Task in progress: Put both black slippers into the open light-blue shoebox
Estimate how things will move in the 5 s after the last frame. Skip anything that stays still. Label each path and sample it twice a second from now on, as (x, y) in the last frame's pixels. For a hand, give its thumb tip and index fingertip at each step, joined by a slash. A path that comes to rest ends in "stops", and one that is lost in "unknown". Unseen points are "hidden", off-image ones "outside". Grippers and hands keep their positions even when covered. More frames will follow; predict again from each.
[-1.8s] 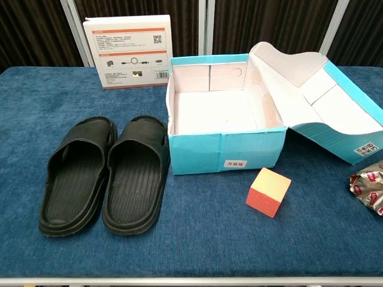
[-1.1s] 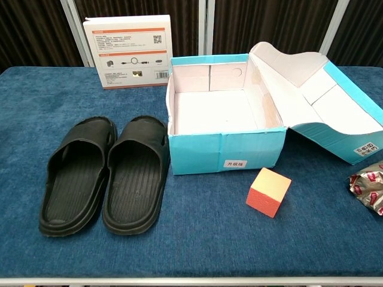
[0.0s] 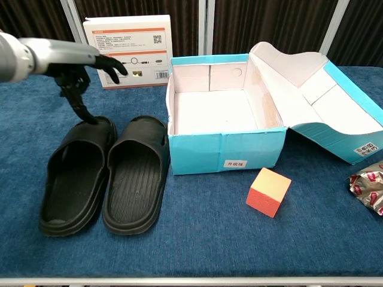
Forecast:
black slipper: (136, 176) (136, 176) (136, 176) (136, 176) (136, 175) (132, 167) (125, 141) (104, 92) (161, 57) (216, 52) (236, 68)
five-fingered robot hand: (97, 123)/(126, 74) (114, 145)/(140, 94) (116, 148)/(143, 102) (118, 149)/(144, 109) (118, 149)/(142, 116) (118, 141)/(136, 113) (104, 117)/(120, 86) (79, 65)/(93, 32) (142, 38)/(143, 7) (198, 37)/(193, 11) (215, 54)/(210, 31)

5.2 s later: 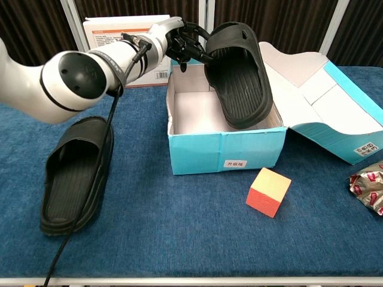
black slipper: (239, 75) (243, 86) (238, 93) (233, 99) (228, 107) (230, 111) stops
five-fingered robot hand: (217, 63)/(211, 39) (220, 80)/(216, 54) (215, 96)/(211, 68) (211, 109)/(208, 76) (205, 116)/(206, 82) (206, 119)/(212, 70) (208, 105)/(217, 52) (167, 63)/(168, 14) (79, 96)/(98, 47) (52, 139)/(81, 90) (68, 152)/(95, 107)

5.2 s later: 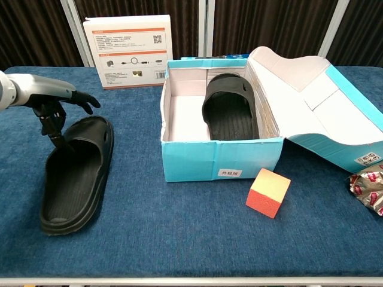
black slipper: (77, 175) (77, 175) (78, 167) (83, 102) (125, 44) (189, 66) (190, 77) (187, 89) (184, 103) (183, 111) (182, 113)
five-fingered robot hand: (74, 151)/(99, 107) (72, 150)/(100, 121) (75, 137)/(93, 112) (77, 79)/(84, 52) (119, 25)/(114, 3) (184, 46)/(178, 17) (182, 59)/(179, 27) (176, 74)/(177, 39) (173, 92)/(179, 57) (172, 105)/(180, 69) (172, 108)/(182, 65)

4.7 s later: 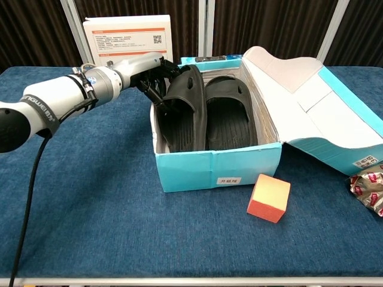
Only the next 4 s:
five-fingered robot hand: (172, 111)/(180, 73) (173, 105)/(184, 57) (171, 83)/(189, 36) (176, 87)/(197, 50) (174, 103)/(196, 75) (168, 108)/(187, 81) (152, 59)/(166, 24) (56, 33)/(63, 0) outside

